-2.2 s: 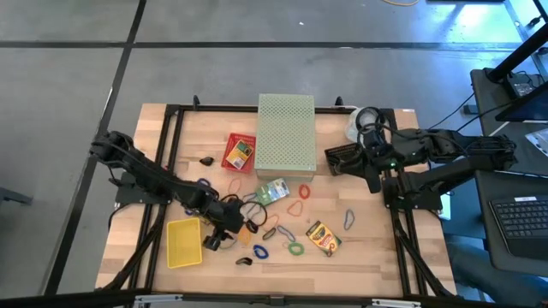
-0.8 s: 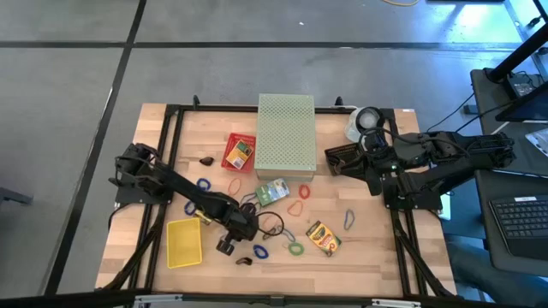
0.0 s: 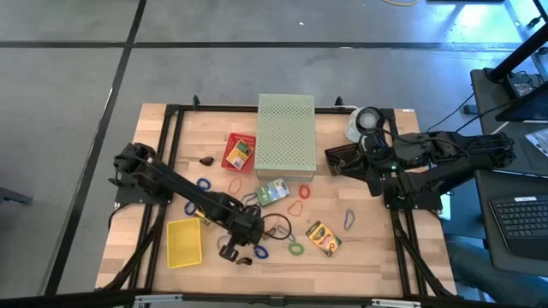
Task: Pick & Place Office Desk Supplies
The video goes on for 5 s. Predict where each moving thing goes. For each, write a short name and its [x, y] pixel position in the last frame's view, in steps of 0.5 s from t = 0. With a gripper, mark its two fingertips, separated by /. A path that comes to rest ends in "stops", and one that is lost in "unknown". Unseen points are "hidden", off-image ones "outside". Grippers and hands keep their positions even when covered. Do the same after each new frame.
robot's left gripper: [249, 243]/[249, 243] [242, 212]/[242, 212] [197, 238]/[197, 238] [188, 237]/[188, 238] [190, 242]/[190, 242] [190, 243]/[190, 243] [189, 242]/[189, 245] [194, 245]/[195, 255] [212, 224]/[213, 233] [228, 196]/[229, 206] [234, 199]/[233, 208]
robot's right gripper: [340, 174]/[341, 170] [342, 178]/[342, 174] [341, 175]/[341, 171] [337, 163]/[338, 160] [330, 167]/[331, 164] [326, 169]/[327, 166] stops

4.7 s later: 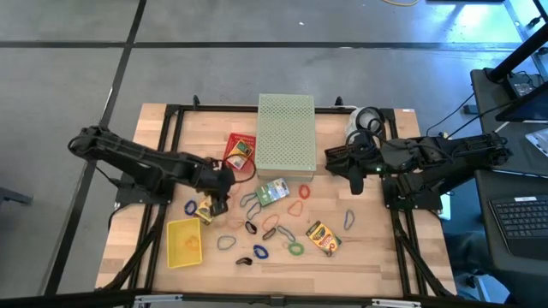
robot's left gripper: [227, 189]/[229, 199] [231, 195]/[232, 204] [209, 183]/[214, 190] [204, 179]/[211, 185] [205, 184]/[212, 189] [204, 186]/[210, 190] [207, 186]/[208, 186] [212, 185]/[212, 186] [217, 184]/[217, 184] [212, 204]/[212, 204] [186, 235]/[186, 235]

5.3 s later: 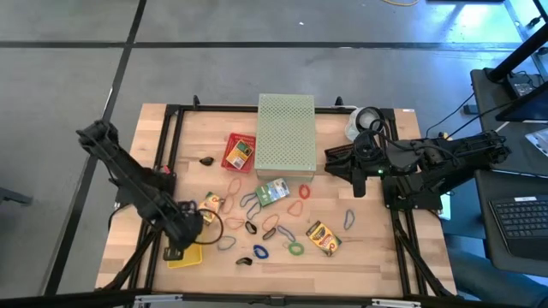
robot's left gripper: [187, 239]/[187, 239] [192, 241]/[192, 241] [192, 241]/[192, 241] [188, 240]/[188, 248] [199, 240]/[201, 250] [209, 186]/[214, 192] [207, 160]/[215, 166] [204, 159]/[210, 167] [204, 157]/[208, 166] [205, 160]/[209, 167] [206, 163]/[207, 165]

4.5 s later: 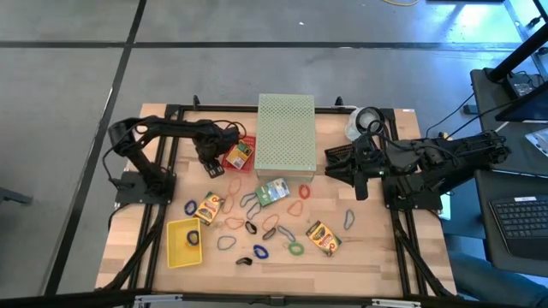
black hair tie: hidden hidden hidden hidden hidden hidden hidden hidden [239, 207] [271, 174] [296, 147]
robot's left gripper: [205, 160]/[209, 167] [206, 163]/[207, 165] [204, 163]/[204, 163] [203, 161]/[203, 161] [209, 183]/[209, 183] [205, 213]/[205, 213] [189, 235]/[189, 235] [189, 241]/[189, 241] [247, 205]/[247, 205] [297, 155]/[297, 155] [302, 148]/[302, 148]
robot's right gripper: [325, 173]/[326, 169] [325, 173]/[326, 169] [325, 173]/[326, 169] [325, 173]/[326, 169] [325, 173]/[326, 169] [325, 173]/[326, 169] [325, 173]/[326, 169] [325, 173]/[326, 170] [325, 173]/[326, 169] [326, 166]/[327, 162] [309, 158]/[310, 154]

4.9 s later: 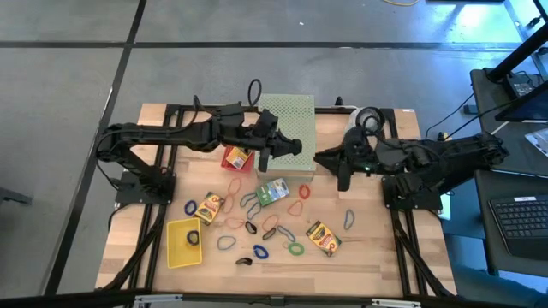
robot's left gripper: [301, 149]/[301, 149] [302, 147]/[302, 147] [302, 147]/[302, 147] [302, 147]/[302, 147] [302, 144]/[302, 145] [298, 134]/[297, 139] [293, 135]/[293, 141] [268, 161]/[268, 167] [272, 171]/[273, 176] [272, 178]/[272, 183] [272, 178]/[272, 183]
robot's right gripper: [313, 158]/[314, 155] [296, 156]/[297, 152] [294, 153]/[295, 149] [291, 150]/[292, 146] [292, 147]/[292, 147] [297, 144]/[297, 143] [315, 134]/[315, 134] [344, 151]/[344, 151] [346, 162]/[346, 162] stops

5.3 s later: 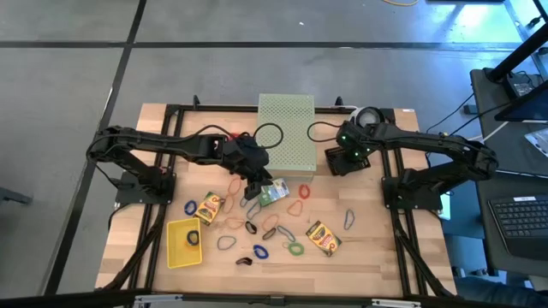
gray hair tie: [349, 219] [349, 219] [349, 219] hidden hidden hidden hidden hidden hidden hidden [339, 187]
robot's left gripper: [271, 178]/[272, 183] [271, 179]/[271, 183] [269, 178]/[269, 183] [268, 180]/[269, 185] [271, 179]/[271, 184] [271, 181]/[271, 186] [270, 183]/[271, 188] [270, 184]/[270, 189] [270, 184]/[270, 189] [262, 184]/[262, 189] [247, 175]/[247, 181]
robot's right gripper: [342, 163]/[344, 162] [340, 165]/[347, 159] [343, 161]/[347, 157] [350, 194]/[353, 191] [352, 212]/[355, 207] [351, 218]/[354, 214] [349, 216]/[353, 212] [352, 215]/[354, 213] [349, 218]/[349, 218] [347, 212]/[347, 212] [342, 174]/[342, 174]

